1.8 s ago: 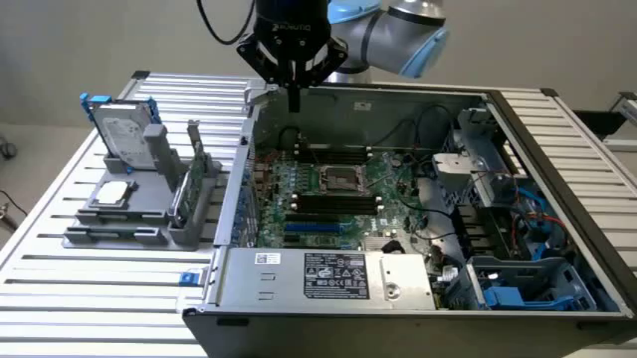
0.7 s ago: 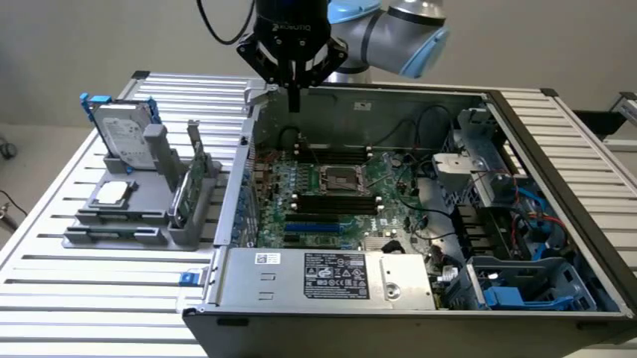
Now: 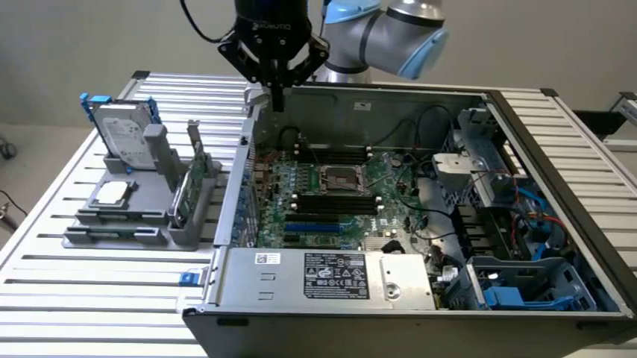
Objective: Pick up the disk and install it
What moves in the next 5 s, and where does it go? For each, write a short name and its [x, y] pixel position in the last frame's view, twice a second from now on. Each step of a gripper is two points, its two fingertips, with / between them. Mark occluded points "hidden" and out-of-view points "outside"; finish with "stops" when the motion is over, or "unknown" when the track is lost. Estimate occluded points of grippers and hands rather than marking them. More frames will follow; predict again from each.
gripper: [282, 110]/[282, 110] [266, 109]/[265, 109] [250, 105]/[249, 105] [234, 100]/[234, 99] [220, 94]/[219, 94] [205, 90]/[205, 90] [192, 87]/[191, 87] [178, 86]/[177, 86] [164, 87]/[164, 87] [151, 88]/[150, 88] [137, 89]/[137, 89]

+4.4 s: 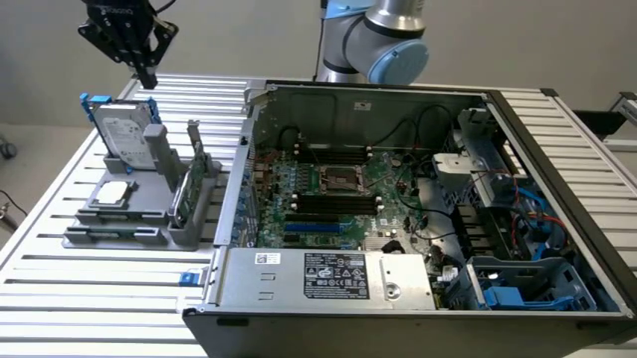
gripper: [153, 88]/[153, 88] [140, 89]/[140, 89] [127, 89]/[126, 89] [113, 89]/[113, 89] [100, 87]/[100, 87] [95, 84]/[95, 84] stops

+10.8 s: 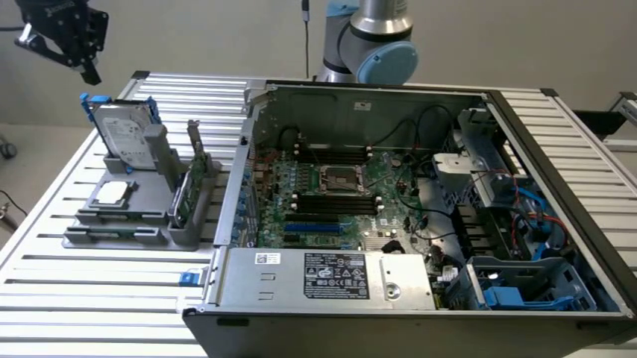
gripper: [95, 84]/[94, 84] [95, 84]/[94, 84] [95, 84]/[94, 84] [95, 84]/[94, 85] [95, 85]/[95, 85] [95, 85]/[95, 85] [99, 82]/[92, 90] [103, 83]/[92, 97] [105, 87]/[93, 103] [108, 91]/[96, 107] [109, 96]/[98, 112]

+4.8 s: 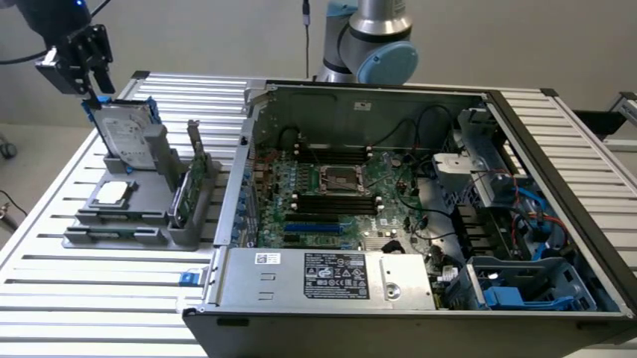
gripper: [109, 94]/[97, 110] [111, 99]/[99, 115] [111, 102]/[100, 118] [112, 105]/[101, 121] [112, 107]/[102, 123] [113, 109]/[103, 125] stops

